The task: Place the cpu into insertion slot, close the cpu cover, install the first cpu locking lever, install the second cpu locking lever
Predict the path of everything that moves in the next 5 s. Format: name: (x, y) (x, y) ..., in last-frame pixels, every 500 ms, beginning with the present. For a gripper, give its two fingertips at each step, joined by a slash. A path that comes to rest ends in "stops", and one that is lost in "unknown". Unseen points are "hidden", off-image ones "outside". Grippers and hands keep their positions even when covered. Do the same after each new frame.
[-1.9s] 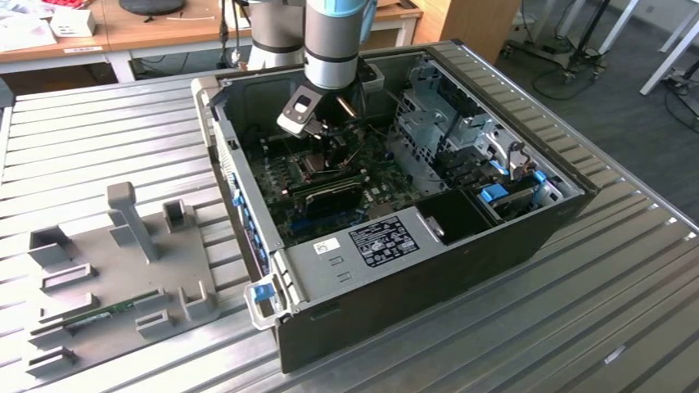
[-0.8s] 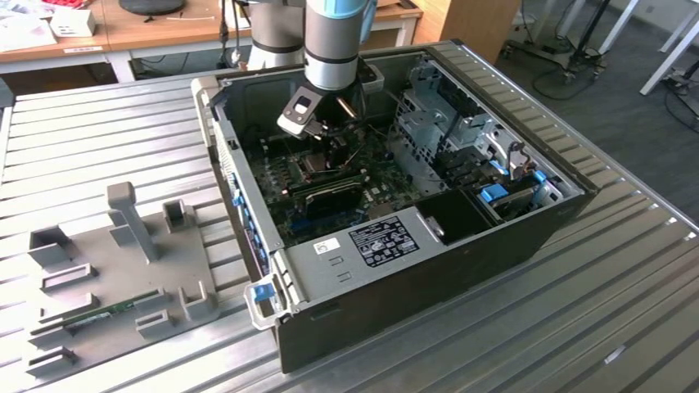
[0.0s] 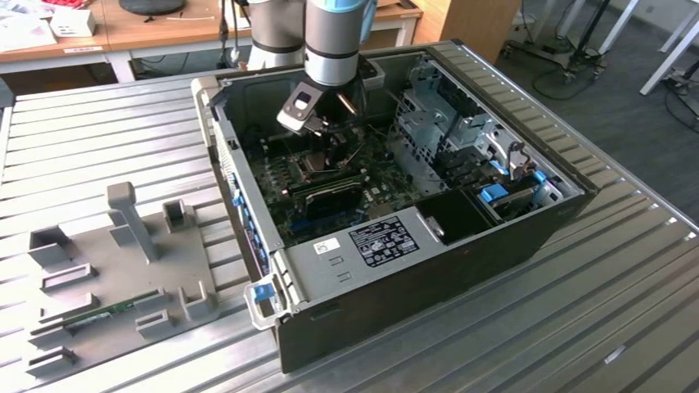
black robot gripper: (328, 167)/(318, 151) (328, 165)/(318, 149) (328, 162)/(318, 146) (328, 160)/(319, 144) (327, 157)/(320, 144) (325, 154)/(321, 147) stops

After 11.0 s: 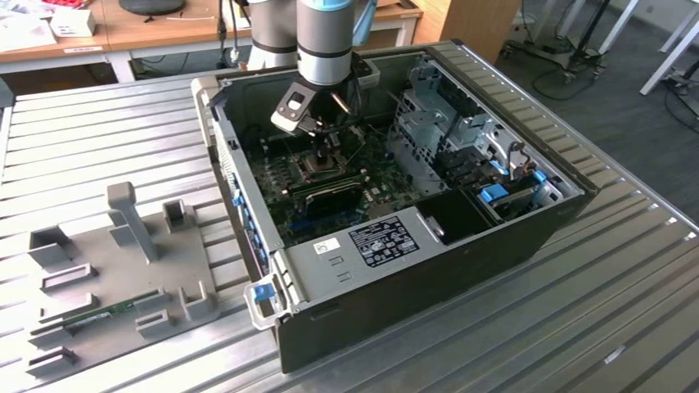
black robot gripper: (321, 162)/(319, 158) (321, 162)/(319, 158) (321, 158)/(318, 155) (320, 153)/(318, 150) (320, 151)/(318, 148) (320, 150)/(318, 147) (320, 149)/(318, 146) (320, 148)/(318, 145) stops

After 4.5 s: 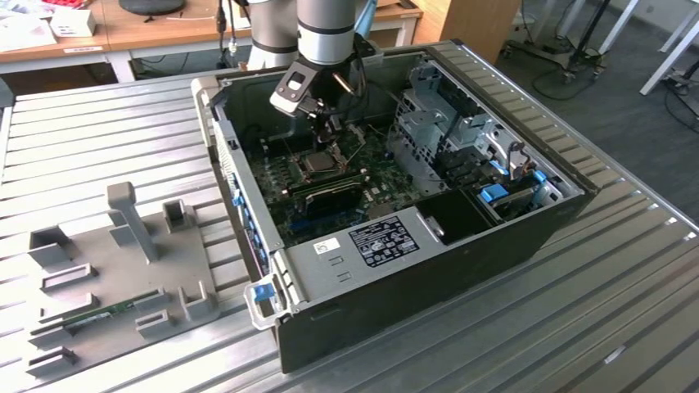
black robot gripper: (320, 146)/(318, 143) (320, 144)/(318, 140) (320, 141)/(318, 138) (320, 138)/(318, 134) (321, 134)/(319, 131) (321, 133)/(319, 130) (321, 132)/(319, 128) (323, 131)/(321, 127) (327, 130)/(324, 127) (330, 129)/(328, 126) (334, 128)/(331, 125)

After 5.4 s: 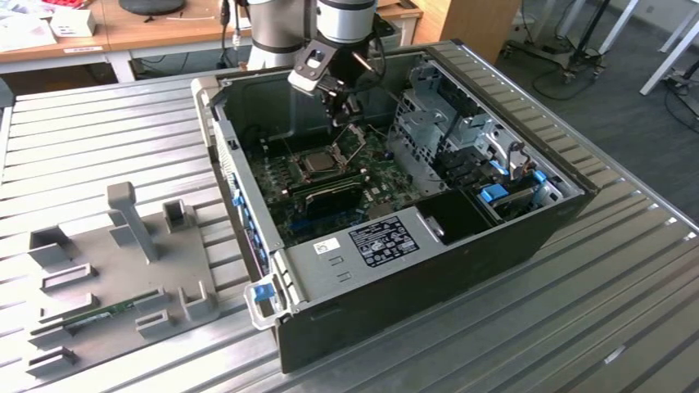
black robot gripper: (336, 128)/(334, 124) (341, 125)/(339, 122) (343, 124)/(341, 121) (344, 123)/(342, 120) (345, 123)/(343, 120) (346, 123)/(344, 120) (352, 123)/(349, 119) (357, 121)/(355, 118) (363, 120)/(360, 117) (367, 120)/(365, 116) (369, 119)/(367, 116)

